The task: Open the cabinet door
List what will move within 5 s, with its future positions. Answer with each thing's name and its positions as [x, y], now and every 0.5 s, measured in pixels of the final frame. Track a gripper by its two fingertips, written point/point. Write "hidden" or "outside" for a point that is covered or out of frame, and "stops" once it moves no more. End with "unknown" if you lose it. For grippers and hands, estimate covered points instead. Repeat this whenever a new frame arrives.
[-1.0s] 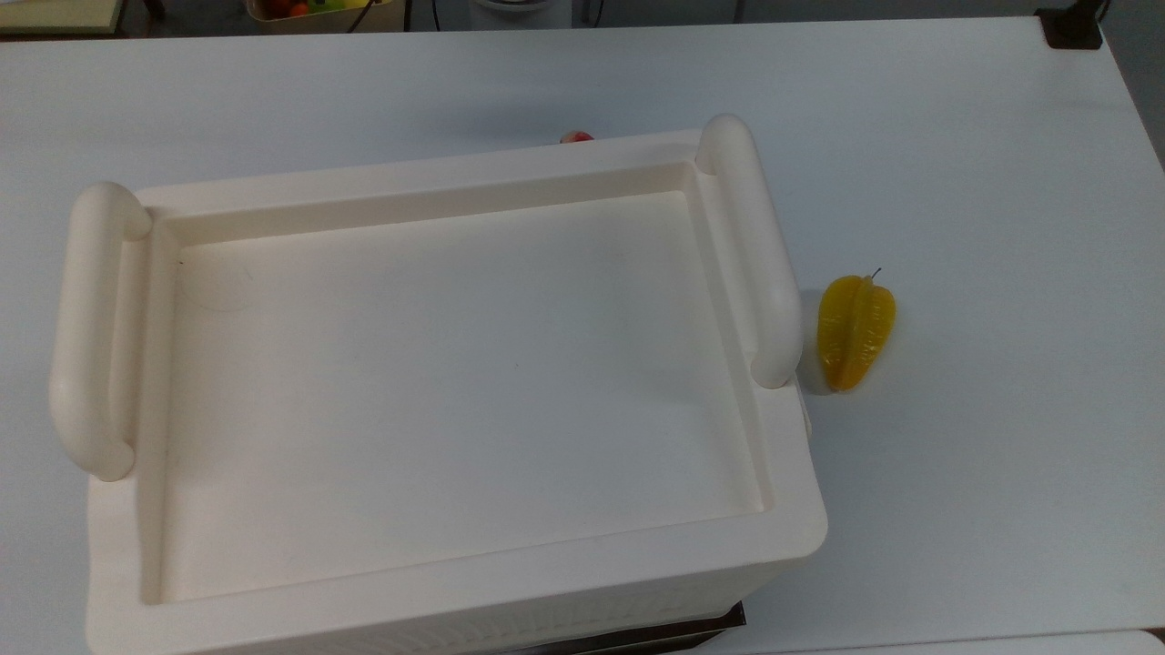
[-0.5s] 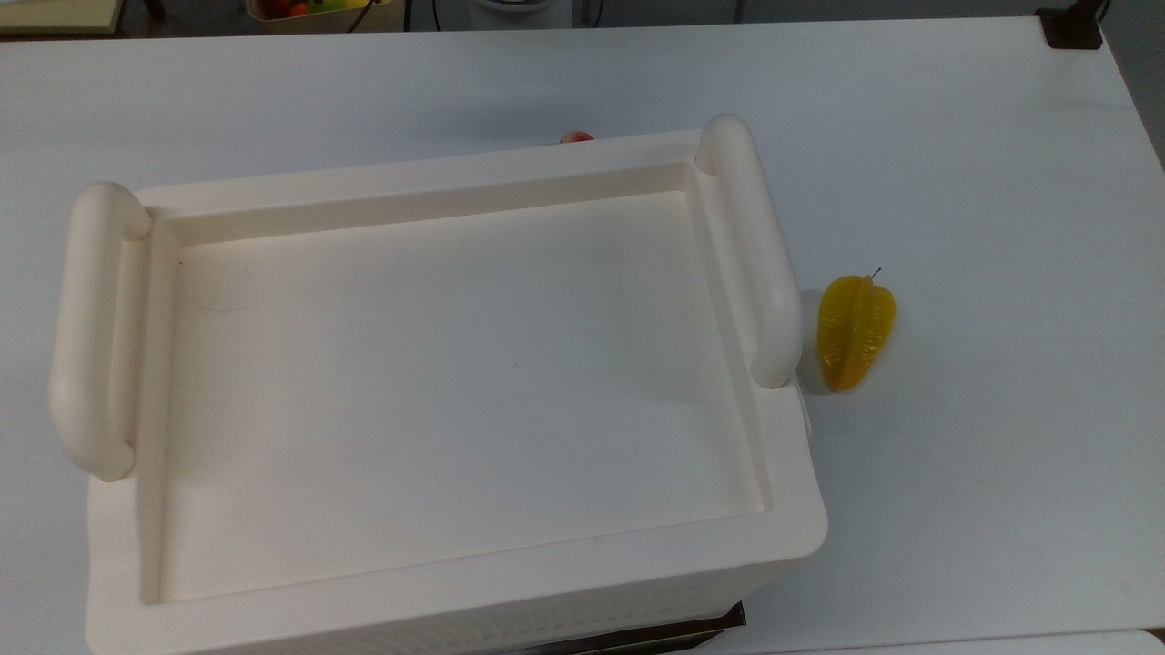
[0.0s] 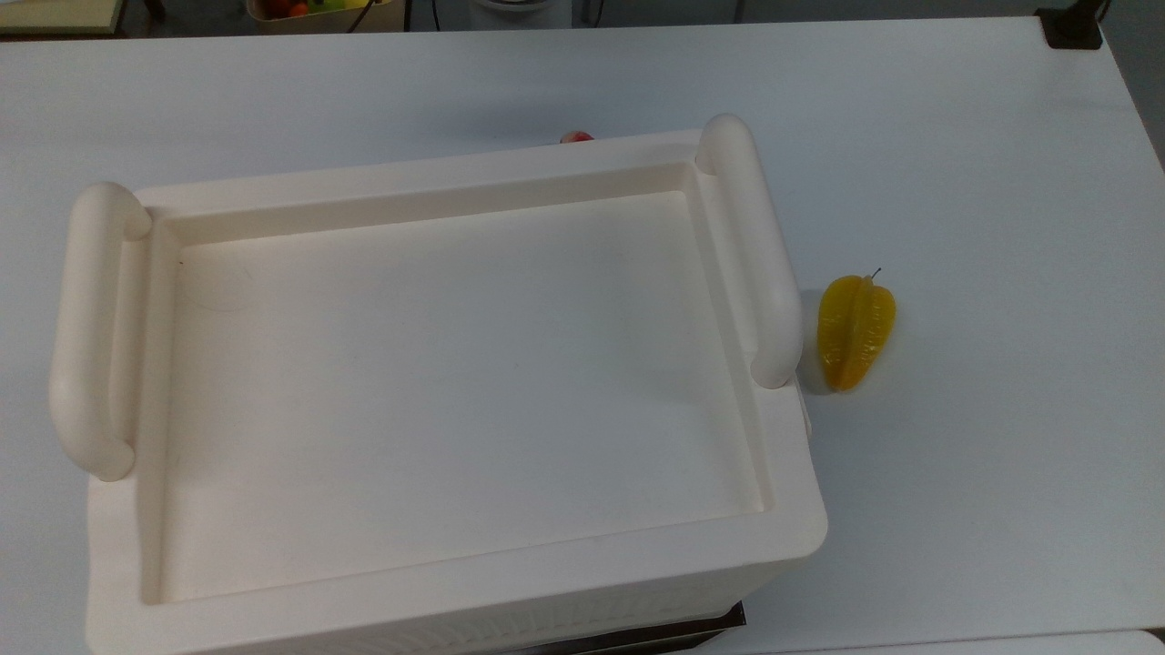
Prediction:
white cabinet door: hidden hidden hidden hidden hidden hidden hidden hidden hidden [411, 160] [380, 146]
gripper: [327, 1]/outside [342, 47]/[440, 38] [458, 121]/[563, 96] [537, 214]/[632, 191] [576, 247]/[625, 235] [598, 245]/[654, 230] [611, 244]/[633, 238] [613, 241]/[629, 237] [585, 177]/[600, 171] [472, 122]/[515, 107] [336, 32]/[435, 11]

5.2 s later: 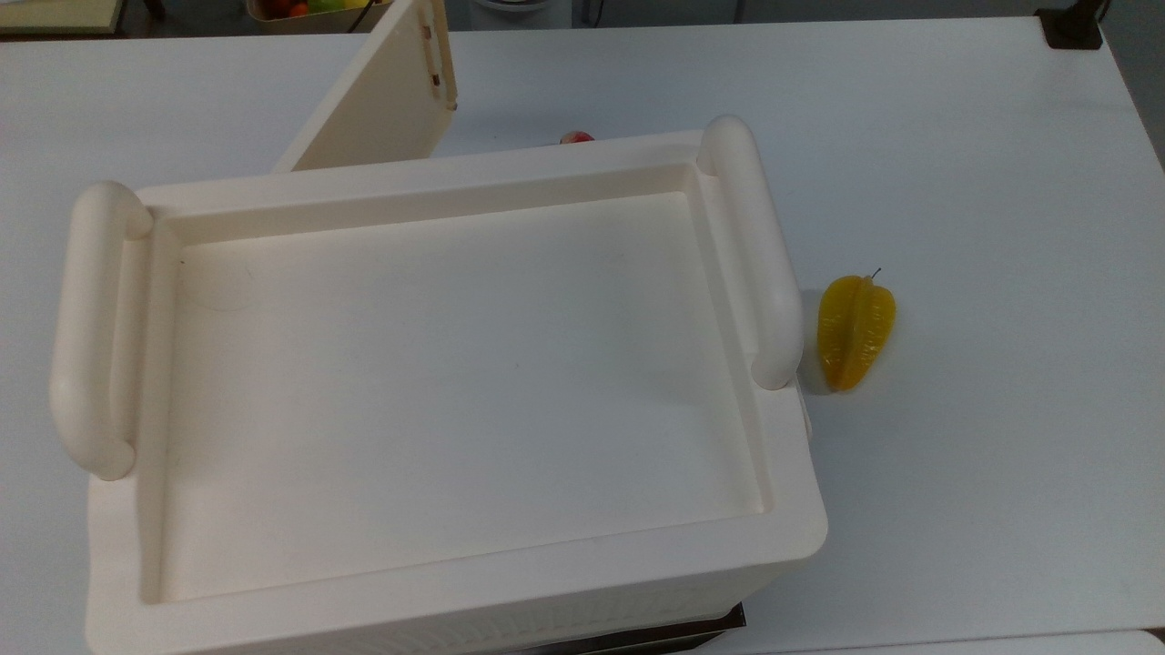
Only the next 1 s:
white cabinet door: [362, 138] [331, 130] [312, 126]

